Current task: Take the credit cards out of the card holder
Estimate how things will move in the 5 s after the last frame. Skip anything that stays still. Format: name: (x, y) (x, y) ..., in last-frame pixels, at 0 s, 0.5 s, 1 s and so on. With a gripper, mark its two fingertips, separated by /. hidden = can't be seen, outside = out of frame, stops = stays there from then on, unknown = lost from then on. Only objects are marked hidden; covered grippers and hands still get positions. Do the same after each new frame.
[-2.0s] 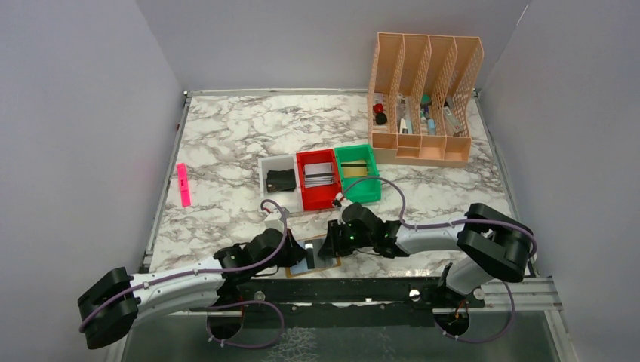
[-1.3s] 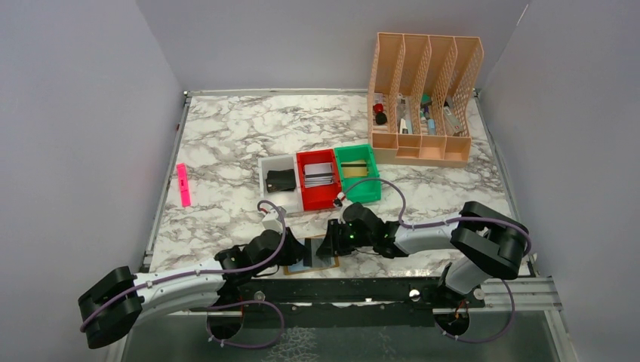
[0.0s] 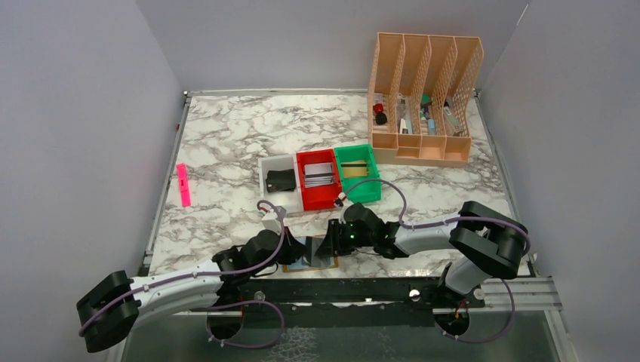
black credit card: (313, 251) (313, 250) (314, 250) (314, 249) (311, 243) (308, 236) (314, 234) (324, 235) (334, 235) (337, 235) (342, 233)
robot's left gripper: (309, 249)/(309, 249) (309, 248)/(309, 248) (312, 246)/(314, 246) (312, 252)/(313, 252) (309, 250)/(309, 250) (303, 236)/(303, 236) (316, 237)/(316, 237) (330, 235)/(330, 235) (334, 235)/(334, 235) (331, 235)/(332, 235) (323, 235)/(332, 236)
robot's right gripper: (317, 253)/(321, 252) (316, 253)/(321, 252) (317, 253)/(321, 252) (316, 253)/(321, 253) (317, 252)/(322, 252) (325, 246)/(331, 245) (338, 242)/(353, 240) (336, 238)/(343, 236) (338, 238)/(339, 237) (341, 238)/(341, 238) (345, 236)/(345, 236)

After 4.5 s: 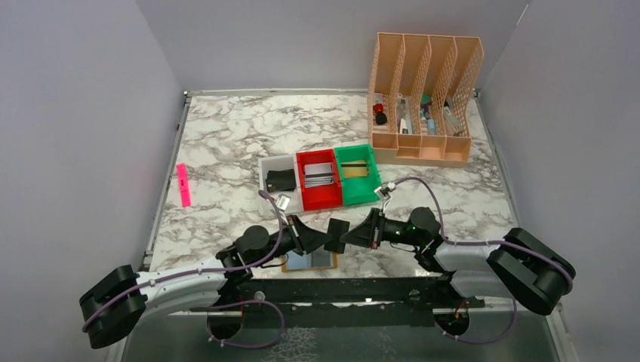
black credit card: (337, 235) (342, 233) (344, 217) (329, 196) (293, 182) (276, 182) hidden (282, 180) stops
robot's left gripper: (331, 235)/(332, 235) (323, 235)/(332, 236) (289, 220)/(310, 218) (250, 207)/(273, 197) (244, 213)/(264, 200) (236, 216)/(255, 201) (227, 217)/(244, 200) (224, 219)/(240, 202) (225, 220)/(240, 203) (227, 220)/(243, 203) (256, 217)/(275, 207)
robot's right gripper: (341, 238)/(341, 238) (345, 236)/(345, 236) (347, 220)/(347, 220) (330, 200)/(330, 200) (297, 183)/(297, 183) (279, 172)/(279, 172) (282, 175)/(284, 174) (278, 182)/(280, 179) (278, 190)/(283, 182) (287, 187)/(297, 179) (319, 230)/(331, 225)

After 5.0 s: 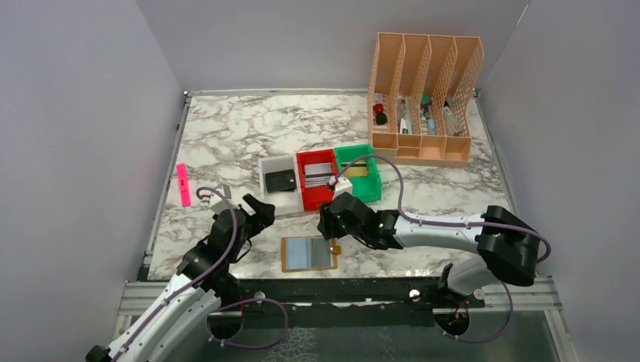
robot's left gripper: (253, 217)/(273, 206) (281, 227)/(298, 223) (290, 235)/(306, 233) (289, 241)/(305, 239) stops
robot's right gripper: (318, 227)/(330, 222) (321, 249)/(332, 246) (320, 257)/(329, 253) (321, 255)/(330, 252) (318, 255)/(326, 253) (316, 252)/(324, 251) (319, 254)/(328, 252) (320, 252)/(329, 250) (313, 257)/(321, 255) (311, 253)/(319, 251) (315, 256)/(324, 254)

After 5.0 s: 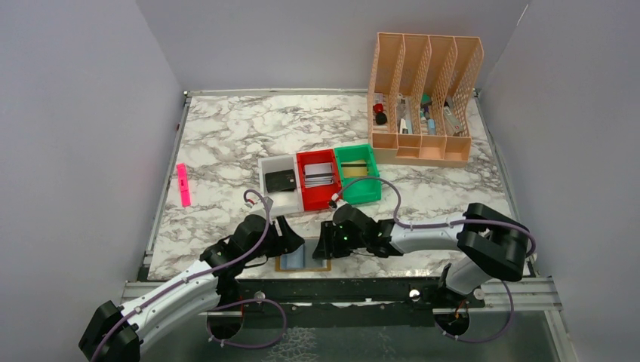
robot's left gripper: (290, 243)/(304, 241) (290, 243)/(304, 241) (290, 243)/(304, 241) (285, 242)/(300, 238) (272, 235)/(287, 228) (271, 236)/(286, 229) (289, 244)/(302, 241) stops
robot's right gripper: (314, 255)/(323, 254) (311, 254)/(319, 253) (306, 253)/(314, 250) (293, 256)/(300, 253) (295, 259)/(302, 256) (302, 251)/(310, 247) (316, 243)/(326, 242) (314, 247)/(321, 245) (311, 255)/(317, 255) stops

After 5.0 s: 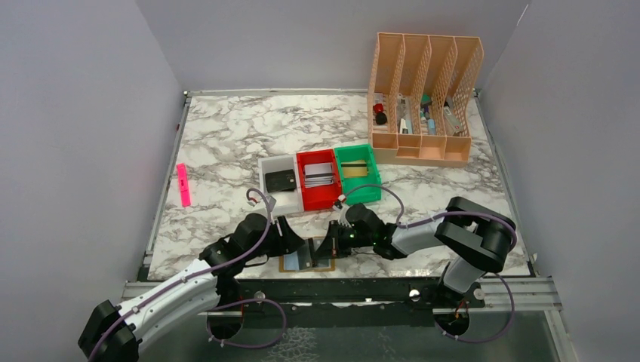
black credit card: (307, 254) (305, 253) (303, 252) (303, 252) (302, 251) (308, 251) (308, 251) (308, 251) (314, 248) (323, 244) (328, 240)
robot's left gripper: (293, 243)/(305, 242) (294, 241)/(306, 240) (295, 246)/(306, 245) (296, 246)/(305, 245) (296, 246)/(305, 245) (294, 248)/(303, 247) (294, 247)/(303, 246) (294, 247)/(304, 246) (294, 247)/(304, 246) (294, 247)/(304, 246) (280, 225)/(298, 222)
robot's right gripper: (314, 257)/(314, 257) (311, 256)/(311, 256) (310, 255)/(310, 255) (309, 254)/(310, 254) (306, 251)/(306, 251) (314, 252)/(314, 252) (312, 252)/(313, 253) (309, 251)/(312, 252) (311, 250)/(311, 250) (325, 240)/(325, 240) (331, 240)/(331, 240)

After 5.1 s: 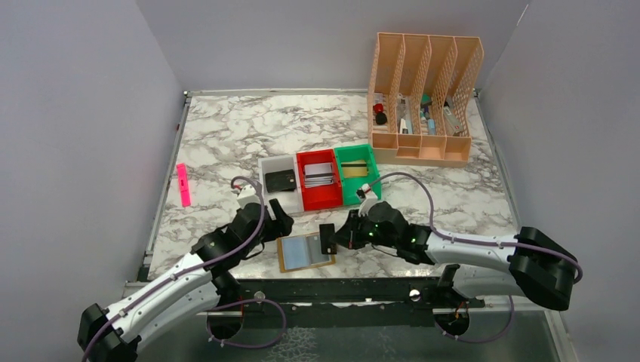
black credit card: (328, 239) (304, 204) (282, 175) (275, 182) hidden hidden (280, 181) stops
robot's left gripper: (272, 224)/(292, 220) (250, 228)/(271, 215) (245, 227)/(264, 213) (244, 227)/(262, 212) (244, 227)/(262, 212) (244, 227)/(262, 213) (244, 227)/(262, 213) (259, 225)/(279, 216) (287, 237)/(306, 233) (288, 241)/(306, 239) (288, 242)/(306, 239)
robot's right gripper: (331, 238)/(331, 238) (314, 202)/(314, 202) (287, 175)/(287, 175) (281, 170)/(281, 170) (281, 177)/(282, 175) (283, 187)/(285, 180) (290, 189)/(296, 180) (315, 232)/(323, 226) (319, 253)/(326, 249) stops

